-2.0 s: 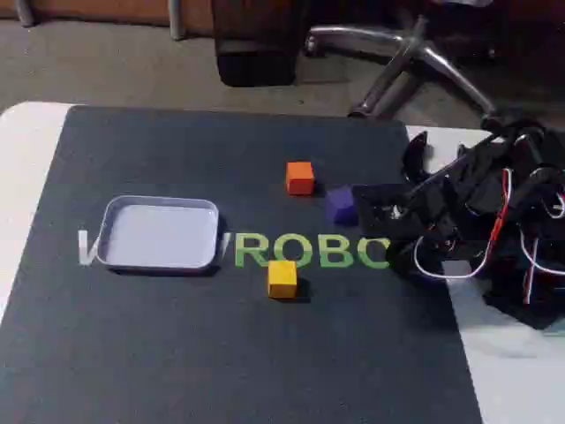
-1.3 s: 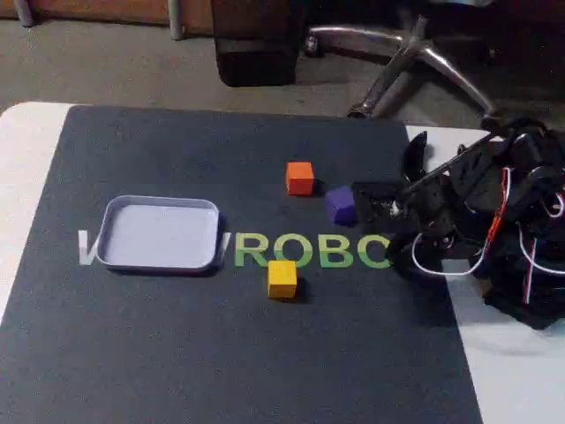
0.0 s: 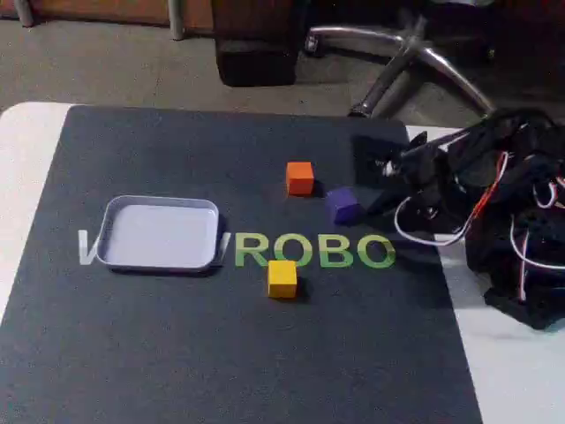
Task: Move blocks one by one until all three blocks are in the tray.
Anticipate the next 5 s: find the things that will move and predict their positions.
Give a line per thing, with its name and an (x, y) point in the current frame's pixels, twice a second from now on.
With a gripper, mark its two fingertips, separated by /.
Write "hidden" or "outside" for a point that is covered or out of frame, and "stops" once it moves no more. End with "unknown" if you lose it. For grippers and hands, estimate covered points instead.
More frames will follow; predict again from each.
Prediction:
gripper: (363, 226)/(363, 227) (402, 194)/(402, 195) (370, 187)/(370, 189) (364, 182)/(363, 187) (342, 190)/(336, 206) (351, 191)/(340, 218) (361, 188)/(347, 223) (364, 193)/(347, 227) (347, 202)/(321, 234) (346, 198)/(314, 225) (342, 204)/(315, 227)

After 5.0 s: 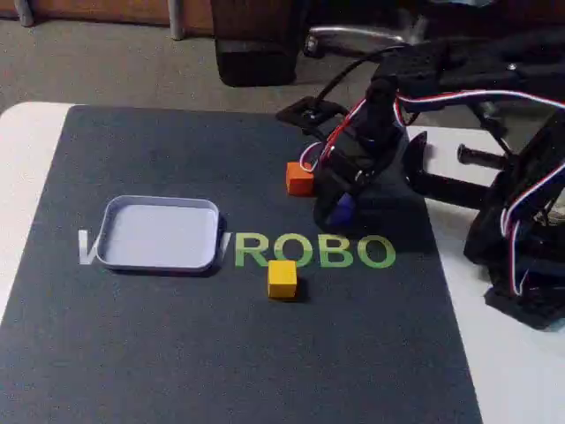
purple cube: (340, 206) (345, 209) (293, 210) (241, 210) (198, 213) (192, 224) (182, 233) stops
gripper: (342, 204)/(315, 227) (341, 204)/(328, 215) (298, 194)/(284, 204) (221, 198)/(205, 208) (192, 210)/(176, 221) (188, 219)/(172, 231) (191, 219)/(157, 251) (223, 187)/(204, 230) (273, 171)/(281, 219) (287, 192)/(304, 240) (305, 215)/(327, 264)

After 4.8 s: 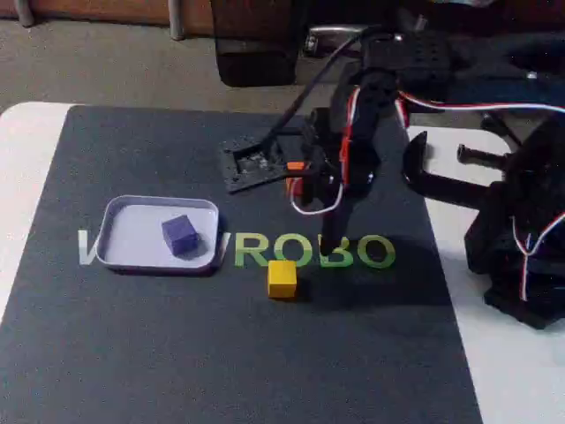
yellow cube: (282, 279) (282, 279) (282, 279) (280, 274) (278, 269) (253, 255) (201, 232) (157, 210) (156, 213) (119, 246) (119, 246)
gripper: (302, 209)/(323, 257) (299, 229)/(322, 278) (284, 251)/(305, 300) (275, 260)/(293, 304) (275, 261)/(286, 292) (265, 256)/(271, 277) (209, 234)/(200, 253) (167, 208)/(148, 219) (165, 209)/(146, 219) (169, 206)/(117, 235) (191, 188)/(180, 195)

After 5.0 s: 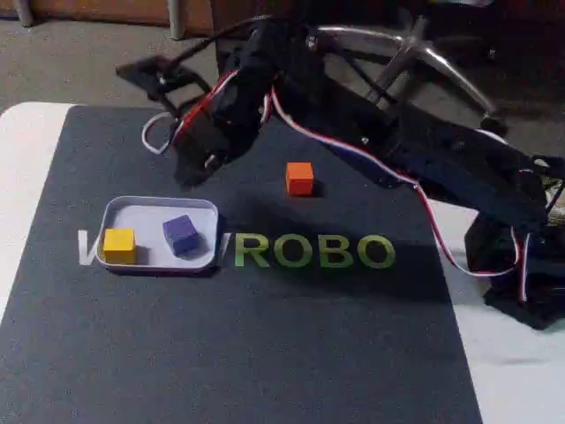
gripper: (191, 188)/(180, 195) (221, 156)/(221, 157) (322, 134)/(322, 134) (324, 144)/(324, 145) (309, 151)/(308, 152) (314, 164)/(314, 165) (310, 169)/(309, 176) (310, 165)/(302, 196) (300, 165)/(289, 196) (295, 162)/(284, 192) (296, 162)/(285, 192)

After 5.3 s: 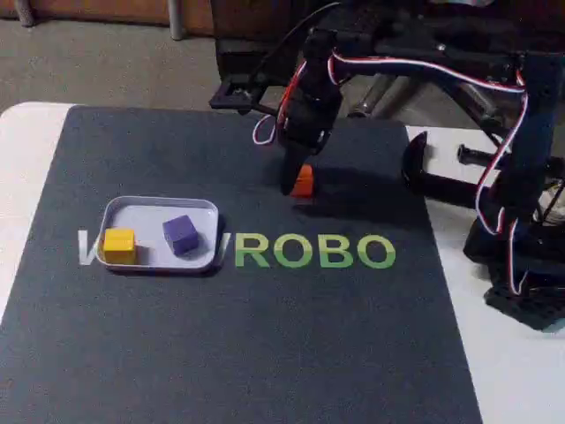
orange cube: (299, 178) (299, 178) (299, 179) (293, 184) (281, 190) (216, 192) (177, 201) (166, 211) (161, 221) stops
gripper: (294, 165)/(283, 195) (310, 169)/(306, 197) (303, 171)/(298, 199) (294, 171)/(290, 186) (285, 178)/(280, 193) (216, 180)/(204, 194) (176, 188)/(160, 199) (169, 210)/(152, 221) (176, 197)/(142, 222) (191, 156)/(183, 162) (236, 124)/(235, 125)

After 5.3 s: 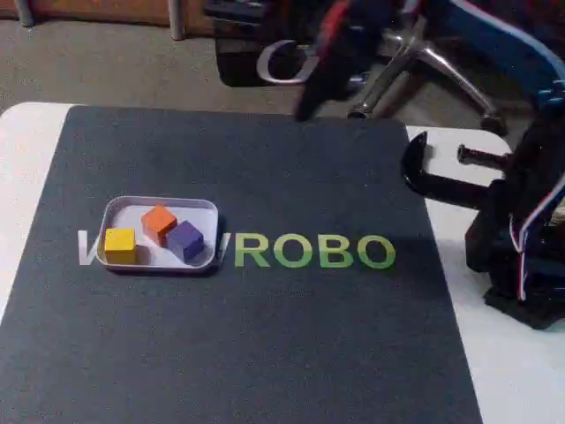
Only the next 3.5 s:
gripper: (298, 120)/(297, 121) (367, 155)/(367, 157) (368, 203)/(368, 204) (373, 242)/(373, 243) (387, 265)/(388, 266) stops

